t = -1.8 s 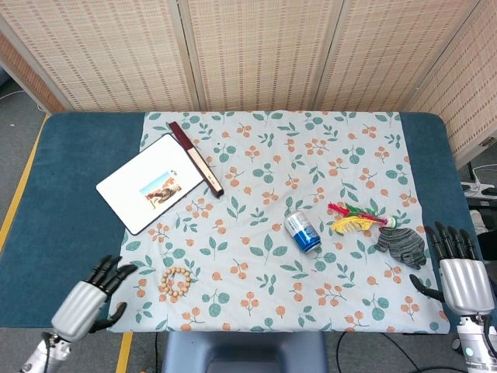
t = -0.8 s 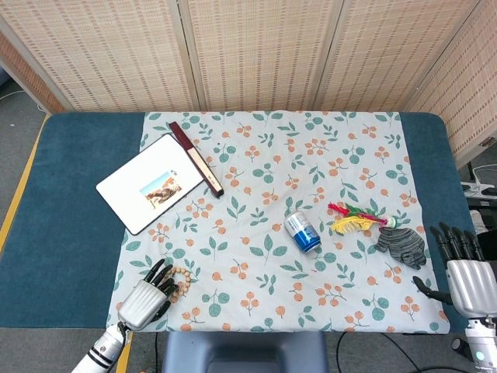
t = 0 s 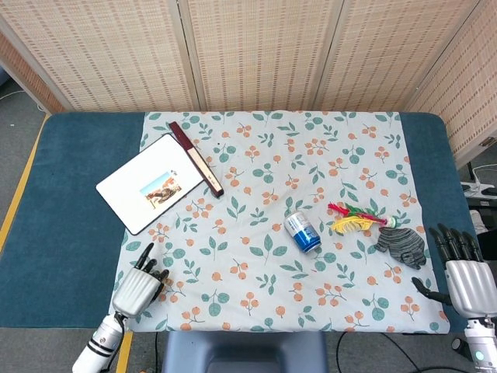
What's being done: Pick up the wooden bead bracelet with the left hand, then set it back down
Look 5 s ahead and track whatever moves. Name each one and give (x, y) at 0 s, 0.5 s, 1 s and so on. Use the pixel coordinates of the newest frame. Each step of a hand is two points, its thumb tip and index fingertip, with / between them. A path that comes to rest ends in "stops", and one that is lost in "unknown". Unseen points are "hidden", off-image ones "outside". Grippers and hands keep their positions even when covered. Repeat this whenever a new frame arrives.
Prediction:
wooden bead bracelet: (157, 278) (110, 216) (82, 196) (96, 176) (94, 171) (98, 173) (92, 175) (88, 182) (94, 192) (103, 200) (104, 200)
left robot hand: (162, 285)/(168, 272) (117, 218)/(109, 203) (76, 196)/(77, 187) (73, 174)/(86, 170) (65, 169)/(86, 164) (61, 170)/(94, 163) (56, 171)/(88, 166) (60, 173)/(84, 173) (77, 182)/(96, 185) (93, 192)/(111, 194) (98, 196)/(112, 196)
right robot hand: (412, 278)/(431, 228) (414, 278)/(433, 228) (413, 279)/(430, 229) (412, 279)/(429, 229) (410, 280)/(426, 230) (408, 281)/(423, 231) (407, 282)/(421, 232) stops

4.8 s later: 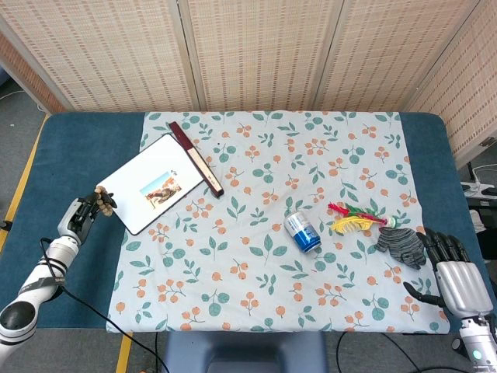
wooden bead bracelet: (104, 200) (105, 202) (112, 207) (116, 209) (114, 210) (113, 211) (115, 212) (120, 212) (123, 212) (131, 224) (152, 247)
left robot hand: (96, 194)/(113, 195) (102, 198)/(113, 198) (109, 202)/(123, 202) (113, 205)/(127, 204) (107, 204)/(125, 204) (102, 202)/(125, 204) (104, 206)/(126, 206) (111, 213)/(126, 207) (115, 216)/(130, 209) (125, 234)/(139, 224) (145, 260)/(157, 247)

